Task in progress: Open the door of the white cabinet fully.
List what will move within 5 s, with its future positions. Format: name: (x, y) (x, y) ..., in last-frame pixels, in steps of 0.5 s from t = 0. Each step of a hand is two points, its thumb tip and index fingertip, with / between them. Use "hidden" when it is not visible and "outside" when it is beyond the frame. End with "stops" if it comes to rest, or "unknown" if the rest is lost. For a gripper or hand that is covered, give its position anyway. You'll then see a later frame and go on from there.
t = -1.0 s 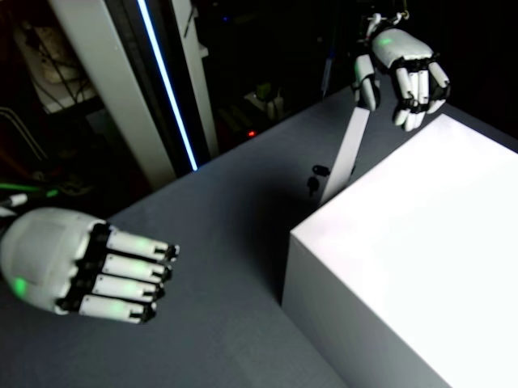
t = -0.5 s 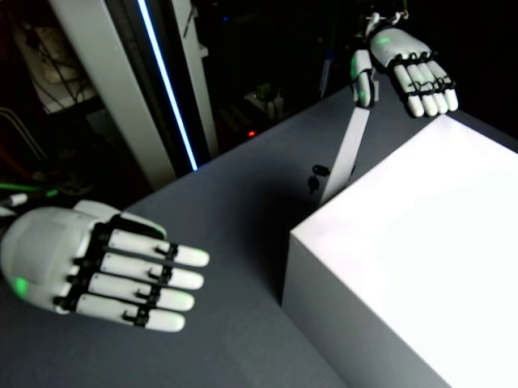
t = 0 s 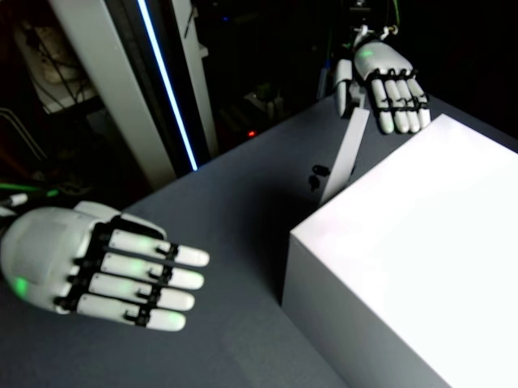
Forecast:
white cabinet door: (338, 179) (338, 179) (334, 180) (322, 181) (306, 183) (290, 185) (271, 193) (251, 203) (246, 208) (240, 213) (240, 213)
left robot hand: (164, 237)/(208, 259) (166, 230)/(208, 260) (167, 226)/(208, 261) (167, 226)/(208, 261) (167, 227)/(209, 261) (167, 228)/(209, 262) (168, 228)/(210, 261) (168, 229)/(211, 259) (168, 232)/(211, 259) (169, 230)/(211, 259) (167, 235)/(208, 266)
right robot hand: (342, 116)/(388, 133) (332, 126)/(373, 143) (326, 131)/(363, 151) (316, 133)/(348, 157) (301, 134)/(329, 166) (287, 135)/(310, 176) (270, 139)/(282, 177) (251, 147)/(253, 173) (242, 152)/(245, 173) (270, 140)/(275, 172) (320, 118)/(349, 141)

